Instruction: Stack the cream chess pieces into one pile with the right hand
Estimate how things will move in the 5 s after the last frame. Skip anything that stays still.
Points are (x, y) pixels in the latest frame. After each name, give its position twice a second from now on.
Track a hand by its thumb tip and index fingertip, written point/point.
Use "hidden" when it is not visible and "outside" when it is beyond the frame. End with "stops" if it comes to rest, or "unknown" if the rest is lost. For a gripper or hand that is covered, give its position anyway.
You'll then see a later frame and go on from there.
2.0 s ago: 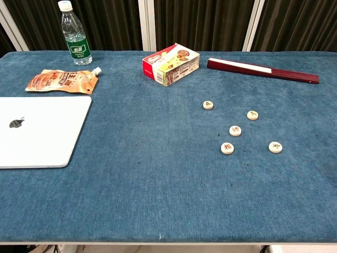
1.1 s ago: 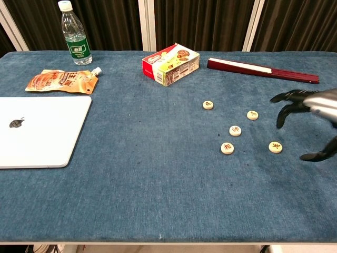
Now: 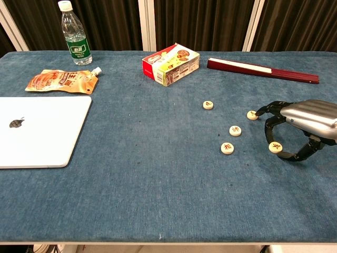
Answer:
cream chess piece with black character: (275, 148) (248, 134) (232, 142) (231, 144) (228, 145) stops
cream chess piece with red character: (235, 131) (235, 131) (235, 131) (235, 131) (235, 131) (235, 131) (235, 131) (235, 131) (239, 130) (242, 134) (233, 141)
silver and black robot hand: (278, 154)/(271, 142) (251, 141)/(243, 128) (234, 149)/(227, 138) (234, 150)/(227, 139) (233, 151)/(223, 138) (237, 145)/(222, 129) (241, 136)/(229, 123) (240, 136)/(232, 126) (244, 135)/(236, 124) (246, 140)/(238, 129) (238, 147)/(229, 136)

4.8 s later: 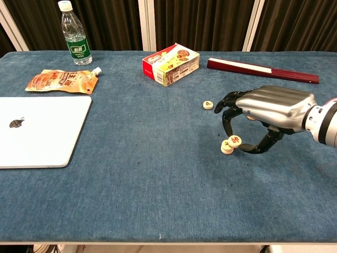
cream chess piece with black character: (252, 115) hidden hidden (252, 115) (252, 115) (252, 115) (248, 112) (241, 125) (234, 137) (232, 138) (232, 139)
silver and black robot hand: (239, 147)/(230, 135) (237, 147)/(227, 136) (236, 147)/(224, 135) (252, 128)/(238, 115) (258, 118)/(248, 106) (255, 120)/(248, 111) (250, 117)/(244, 108) (244, 131)/(236, 121) (238, 143)/(229, 132) (236, 144)/(226, 134) (237, 136)/(219, 120)

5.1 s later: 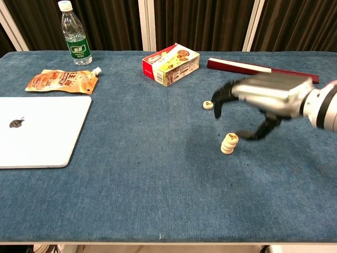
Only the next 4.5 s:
cream chess piece with black character: (208, 105) (208, 105) (208, 105) (208, 105) (212, 98) (238, 125) (237, 133) (232, 135) stops
silver and black robot hand: (237, 134)/(217, 117) (220, 115)/(206, 99) (211, 111)/(203, 99) (210, 111)/(204, 101) (213, 103)/(207, 93) (241, 131)/(232, 120) (240, 140)/(231, 128) (237, 141)/(226, 130) (247, 123)/(229, 105) outside

